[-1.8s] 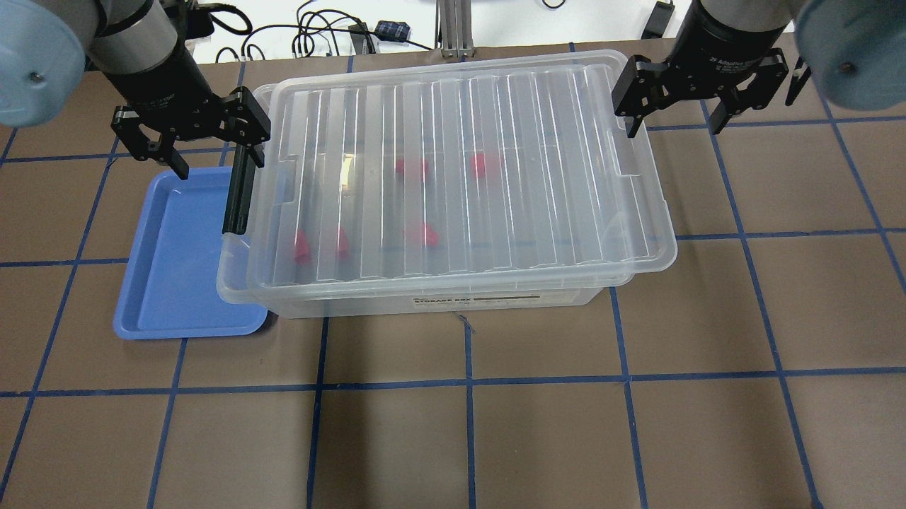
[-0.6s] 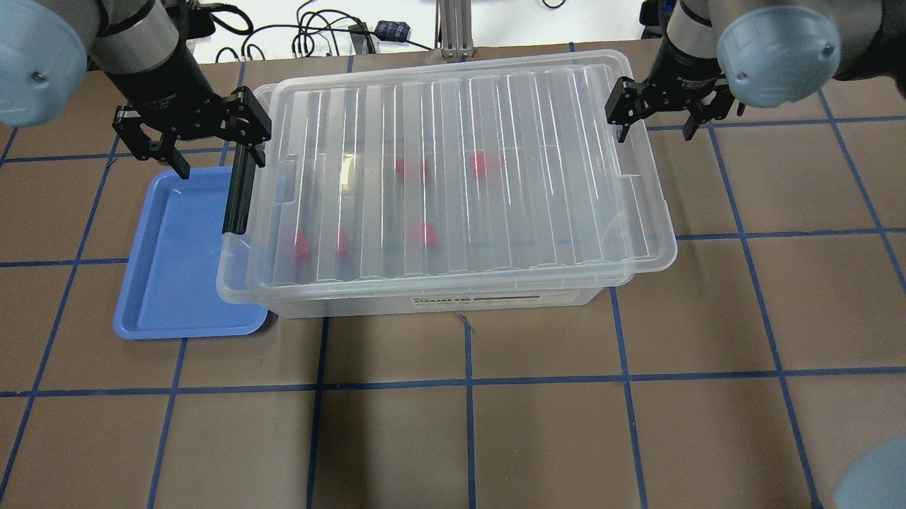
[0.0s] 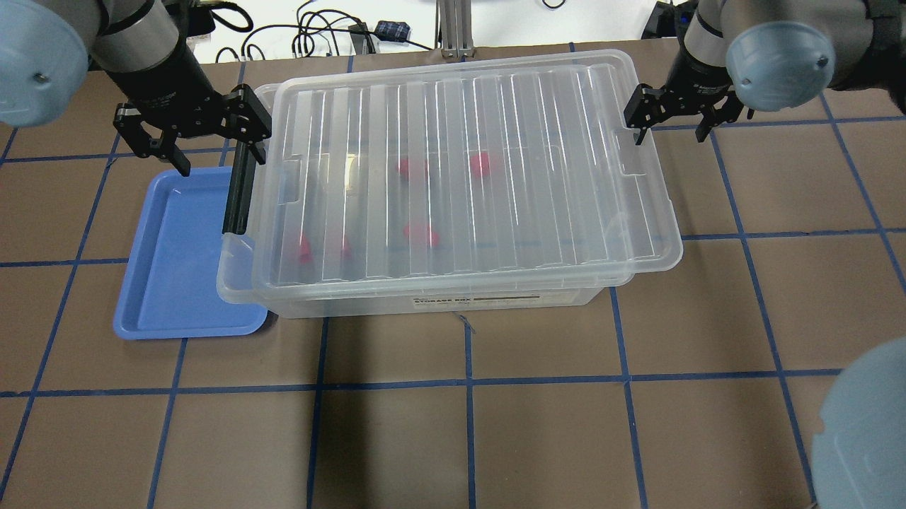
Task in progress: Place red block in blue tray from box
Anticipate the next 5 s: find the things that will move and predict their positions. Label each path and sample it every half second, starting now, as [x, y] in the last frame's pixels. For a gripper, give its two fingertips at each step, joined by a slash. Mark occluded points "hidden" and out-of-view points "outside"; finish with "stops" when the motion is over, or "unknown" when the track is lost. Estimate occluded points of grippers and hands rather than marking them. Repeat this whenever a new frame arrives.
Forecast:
clear plastic box lid: [462, 168] [506, 166] [543, 162] [573, 160] stops
robot's left gripper: [192, 171]/[260, 160] [194, 169]/[262, 157] [191, 165]/[260, 154] [214, 170]/[278, 159] [254, 195]/[311, 185] [283, 216]/[337, 206] [300, 232]/[345, 224] [309, 239]/[350, 231] [315, 246]/[355, 239] [324, 250]/[351, 245] [325, 237]/[339, 234]
robot's right gripper: [638, 140]/[695, 138] [683, 135]/[741, 134] [722, 133]/[780, 131] [750, 132]/[808, 130] [758, 128]/[817, 127] [754, 97]/[820, 96] [686, 91]/[763, 96] [638, 109]/[717, 117] stops

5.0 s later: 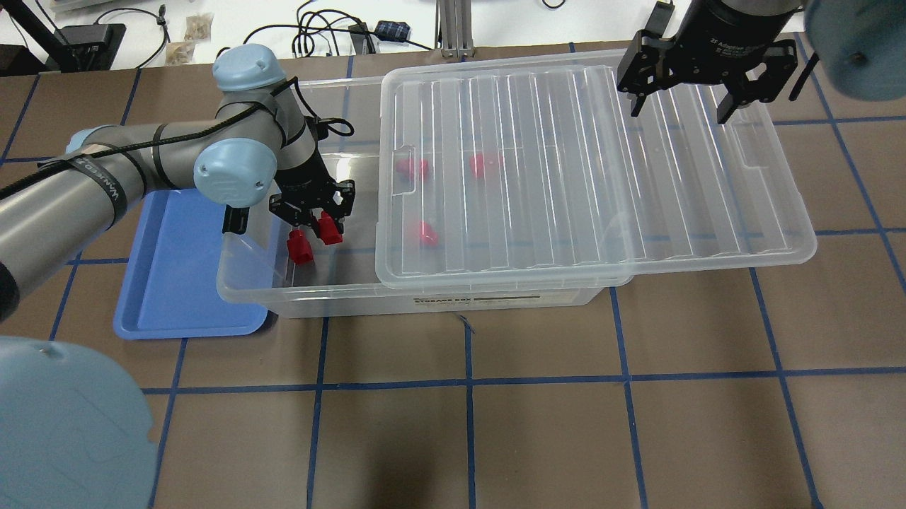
clear plastic box lid: [579, 160] [579, 160] [579, 160] [579, 160] [579, 160] [579, 160] [570, 160] [556, 161] [506, 165] [466, 169] [448, 171]
red block: [328, 228] [309, 183] [225, 175] [155, 178] [170, 207] [186, 236] [193, 246] stops
robot's left gripper: [324, 235]/[339, 232] [306, 190]/[322, 186] [211, 157]/[228, 152] [144, 186]/[160, 183] [167, 229]/[181, 227] [184, 247]/[197, 245] [186, 249]/[199, 248] [182, 249]/[202, 246] [151, 225]/[191, 220] [87, 169]/[145, 161] [132, 133]/[201, 126]
robot's right gripper: [637, 111]/[716, 118] [637, 110]/[715, 117] [640, 110]/[719, 115] [655, 107]/[734, 108] [794, 106]/[871, 98] [826, 136]/[892, 126] [797, 157]/[858, 151] [760, 154]/[818, 149] [709, 151]/[766, 145] [664, 153]/[720, 146] [647, 154]/[703, 147]

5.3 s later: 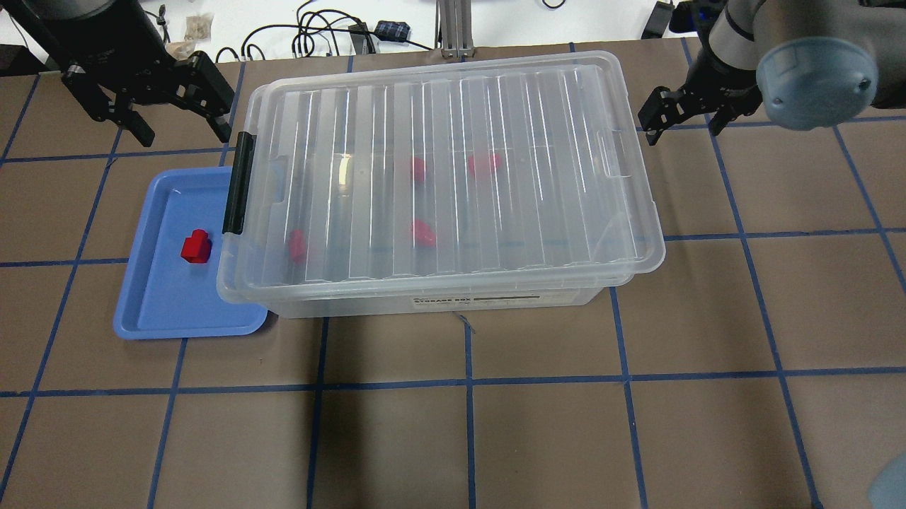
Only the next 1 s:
robot's left gripper: [154, 142]/[224, 138] [187, 169]/[256, 167] [196, 178]/[267, 177]
robot's right gripper: [652, 140]/[709, 132] [675, 102]/[744, 96] [640, 100]/[718, 104]

